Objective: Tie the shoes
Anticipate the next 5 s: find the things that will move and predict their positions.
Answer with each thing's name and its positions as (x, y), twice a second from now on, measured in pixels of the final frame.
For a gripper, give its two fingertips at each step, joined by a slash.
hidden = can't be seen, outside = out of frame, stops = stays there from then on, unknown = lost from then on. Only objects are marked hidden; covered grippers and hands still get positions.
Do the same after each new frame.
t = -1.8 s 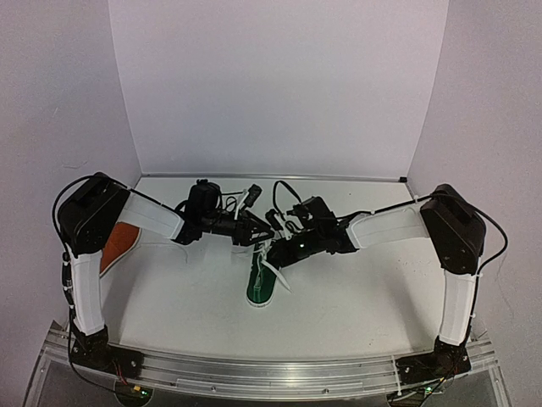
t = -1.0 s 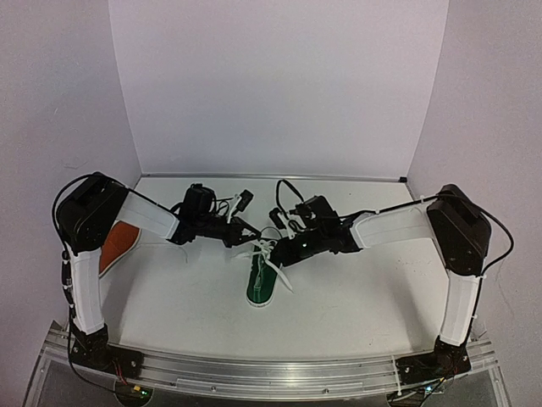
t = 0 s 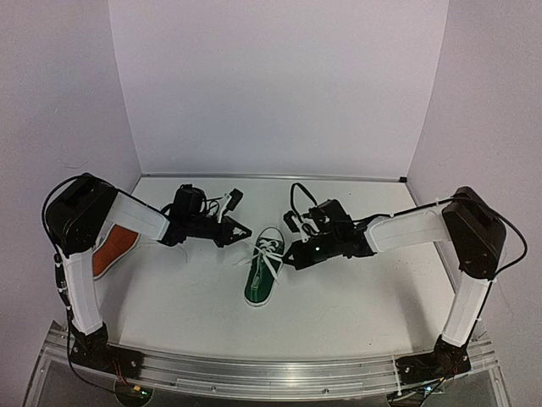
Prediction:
left gripper: (252, 235)/(252, 232) (254, 238)/(254, 235) (268, 252)/(268, 248) (277, 264)/(277, 261) (286, 271)/(286, 267) (283, 279)/(283, 276) (253, 275)/(254, 271) (250, 284)/(251, 280) (246, 275)/(247, 270) (243, 252)/(243, 248) (245, 247)/(245, 243)
right gripper: (282, 261)/(282, 259) (282, 251)/(282, 248) (268, 241)/(268, 237) (263, 236)/(263, 232) (259, 232)/(259, 228) (259, 232)/(259, 228) (274, 242)/(274, 239) (287, 258)/(287, 255) (291, 261)/(291, 257) (281, 263)/(281, 259) (274, 268)/(274, 265)

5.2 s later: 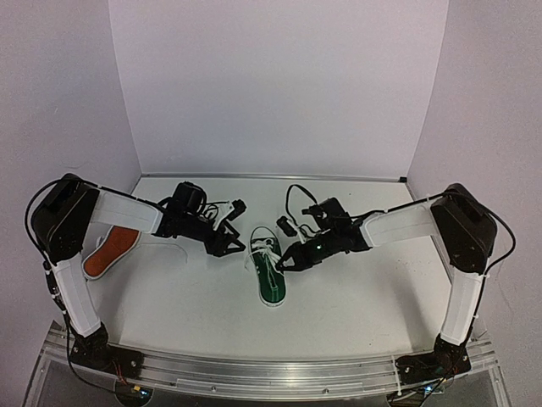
left gripper: (245, 249)/(246, 246) (249, 255)/(250, 252) (256, 255)/(258, 251) (256, 249)/(258, 246) (257, 248)/(259, 244) (257, 248)/(258, 244) (255, 246)/(257, 243) (253, 241)/(254, 238) (249, 236)/(251, 234) stops
right gripper: (275, 270)/(275, 266) (278, 269)/(278, 265) (278, 269)/(278, 266) (278, 268)/(278, 265) (278, 269)/(278, 265) (278, 269)/(278, 266) (279, 271)/(279, 268) (284, 277)/(284, 273) (286, 277)/(286, 274) (283, 266)/(283, 262) (280, 254)/(280, 251)

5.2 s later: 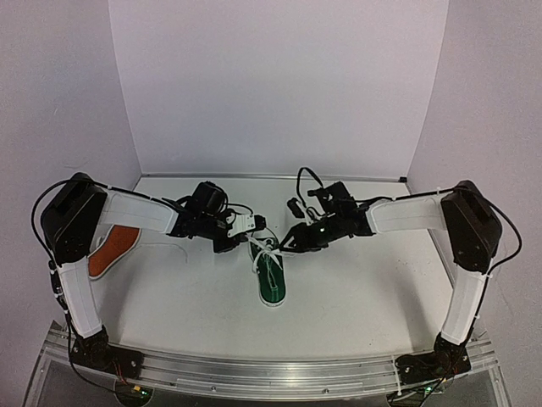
left gripper: (246, 237)/(248, 236) (246, 237)/(248, 236) (246, 237)/(248, 236) (247, 238)/(249, 237) (248, 242)/(250, 240) (250, 246)/(252, 243) (252, 248)/(257, 244) stops
right gripper: (279, 250)/(279, 247) (285, 270)/(285, 266) (276, 263)/(276, 259) (270, 258)/(270, 254) (272, 261)/(272, 258) (274, 264)/(274, 260) (274, 264)/(274, 260) (274, 264)/(274, 260) (276, 266)/(276, 263) (282, 273)/(282, 270) (287, 279)/(287, 276)

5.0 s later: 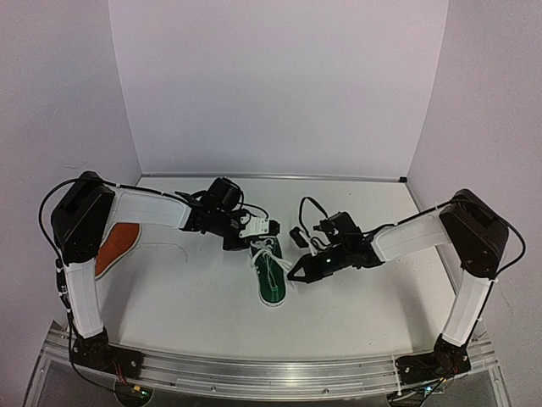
left gripper: (254, 245)/(259, 242) (253, 246)/(258, 242) (249, 244)/(251, 241) (252, 246)/(254, 243) (254, 249)/(258, 245) (253, 247)/(258, 244) (252, 246)/(256, 244) (250, 246)/(254, 243) (249, 245)/(253, 243) (246, 246)/(249, 242) (245, 261)/(246, 257)
right gripper: (287, 279)/(287, 276) (289, 283)/(289, 279) (284, 272)/(284, 269) (278, 267)/(278, 263) (277, 269)/(277, 265) (280, 272)/(280, 268) (285, 273)/(285, 269) (288, 272)/(287, 269) (283, 274)/(282, 271) (280, 265)/(280, 262) (278, 260)/(278, 257)

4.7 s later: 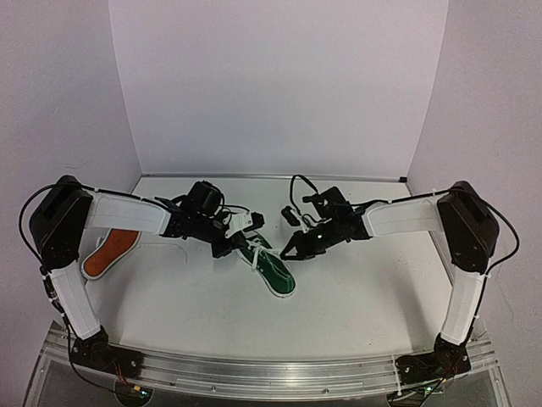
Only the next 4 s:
green sneaker with white laces: (267, 263) (265, 263) (268, 263) (274, 260) (274, 259) (325, 232) (363, 230) (378, 243) (378, 243)
left gripper: (245, 246)/(246, 242) (246, 271)/(246, 267) (256, 267)/(257, 262) (256, 250)/(257, 247) (250, 243)/(251, 239) (249, 233)/(250, 229) (249, 227)/(249, 224) (245, 230)/(245, 226) (233, 247)/(234, 242)
right gripper: (280, 259)/(280, 255) (277, 261)/(277, 258) (277, 278)/(277, 274) (280, 258)/(279, 254) (265, 257)/(264, 250) (324, 234)/(322, 224) (365, 229)/(363, 216) (365, 235)/(362, 223) (318, 234)/(318, 231)

